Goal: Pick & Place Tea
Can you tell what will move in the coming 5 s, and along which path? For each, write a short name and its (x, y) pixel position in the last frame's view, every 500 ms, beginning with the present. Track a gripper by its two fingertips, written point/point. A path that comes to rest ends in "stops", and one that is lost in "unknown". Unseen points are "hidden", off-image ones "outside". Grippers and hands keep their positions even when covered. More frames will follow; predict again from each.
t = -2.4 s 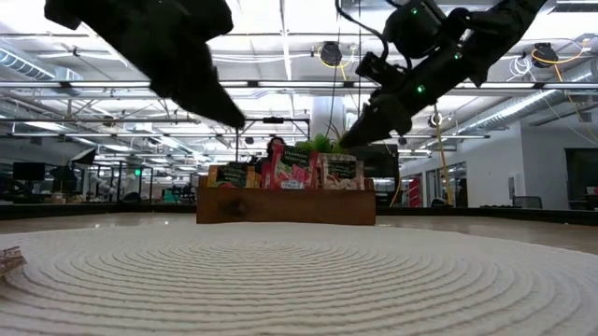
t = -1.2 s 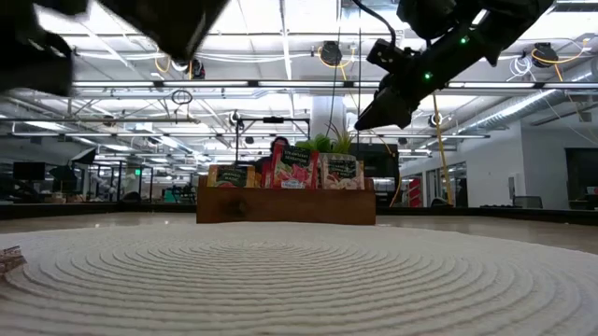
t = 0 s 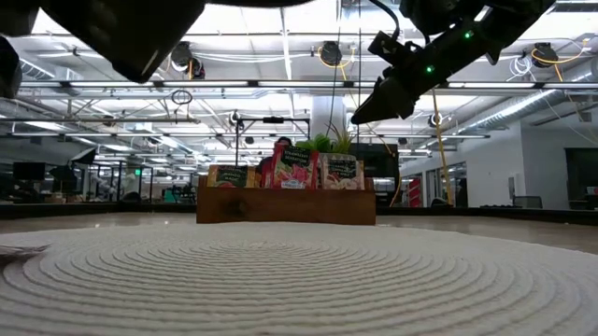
beige tea packet: (13, 256) (10, 255) (14, 257) (52, 216) (114, 147) (271, 125) (321, 121) (355, 120) (364, 122) (358, 130) (352, 142)
robot's left gripper: outside outside outside outside (62, 164)/(59, 165) (249, 134)/(247, 137) (293, 122)/(291, 123) (335, 117)/(334, 119) (345, 115)/(343, 117) (348, 132)/(345, 144) (314, 136)/(316, 142)
robot's right gripper: (351, 120)/(354, 115) (351, 120)/(355, 115) (351, 120)/(355, 115) (351, 120)/(355, 116) (353, 124)/(357, 121) (359, 90)/(351, 104) (366, 103)/(357, 115) (360, 106)/(353, 117) (361, 113)/(356, 121) (356, 113)/(356, 113) (350, 113)/(350, 113)

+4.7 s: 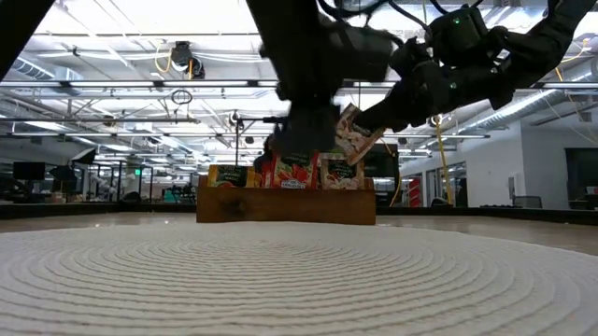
beige tea packet: (353, 134) (350, 149) (348, 163) (347, 179) (345, 183) (340, 176) stops
robot's left gripper: (333, 135)/(332, 146) (322, 113)/(324, 115) (257, 52)/(257, 50) (239, 63)/(239, 62) (239, 64)/(239, 62) (239, 64)/(239, 62) (239, 65)/(239, 63) (239, 64)/(239, 62) (220, 56)/(220, 54) (162, 77)/(161, 75) (153, 87)/(152, 85)
robot's right gripper: (354, 119)/(354, 119) (348, 116)/(348, 116) (344, 145)/(344, 145) (341, 168)/(341, 168) (342, 185)/(342, 185) (334, 165)/(334, 165) (334, 172)/(334, 172) (332, 168)/(331, 165) (364, 82)/(363, 88) (445, 72)/(437, 82) (466, 86)/(455, 95)

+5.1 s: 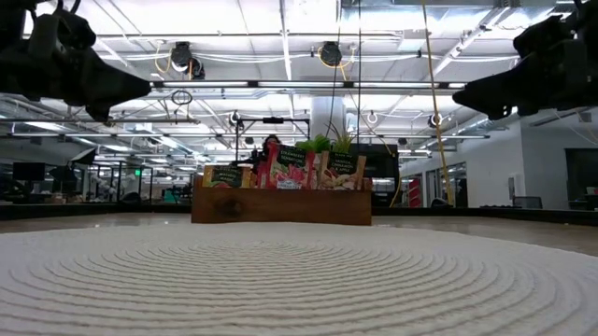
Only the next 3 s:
robot's right gripper: (464, 88)/(454, 96) (464, 95)/(454, 111) (463, 87)/(454, 106) stops

